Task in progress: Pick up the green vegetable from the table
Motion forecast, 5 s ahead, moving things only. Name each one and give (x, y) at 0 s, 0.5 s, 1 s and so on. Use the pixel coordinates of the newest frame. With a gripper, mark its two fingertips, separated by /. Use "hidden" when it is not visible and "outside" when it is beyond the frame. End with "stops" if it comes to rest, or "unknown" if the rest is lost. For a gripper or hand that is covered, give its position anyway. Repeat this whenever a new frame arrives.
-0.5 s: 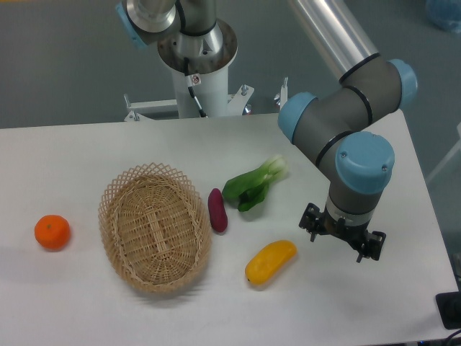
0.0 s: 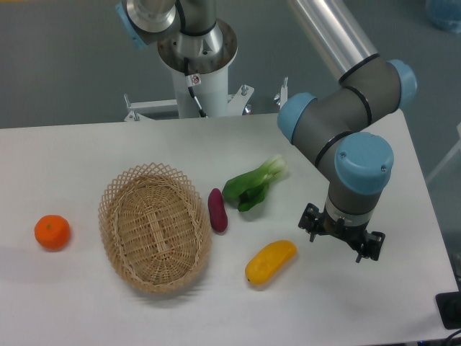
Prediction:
gripper: (356, 257)/(315, 238) (354, 256)/(313, 238) (337, 236)/(298, 217) (315, 222)/(281, 201) (307, 208)/(277, 184) (302, 193)/(275, 168) (292, 188)/(266, 163) (287, 187)/(262, 162) (282, 187)/(257, 163) (276, 189)/(251, 166) (270, 185)/(257, 173)

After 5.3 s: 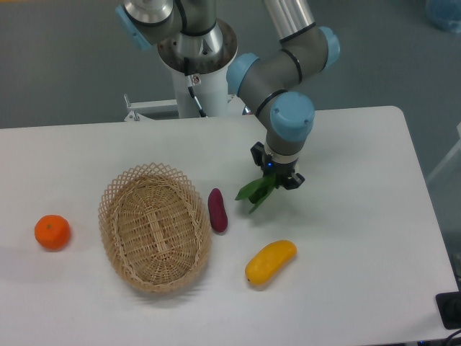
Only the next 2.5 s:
green bok choy: (264, 185) (293, 190) (321, 206) (336, 221) (344, 232) (345, 233)
gripper: (279, 185)/(267, 174) (309, 189)/(294, 179) (340, 198)/(323, 187) (355, 220)/(341, 211) (359, 229)/(344, 220) (359, 229)/(344, 220)

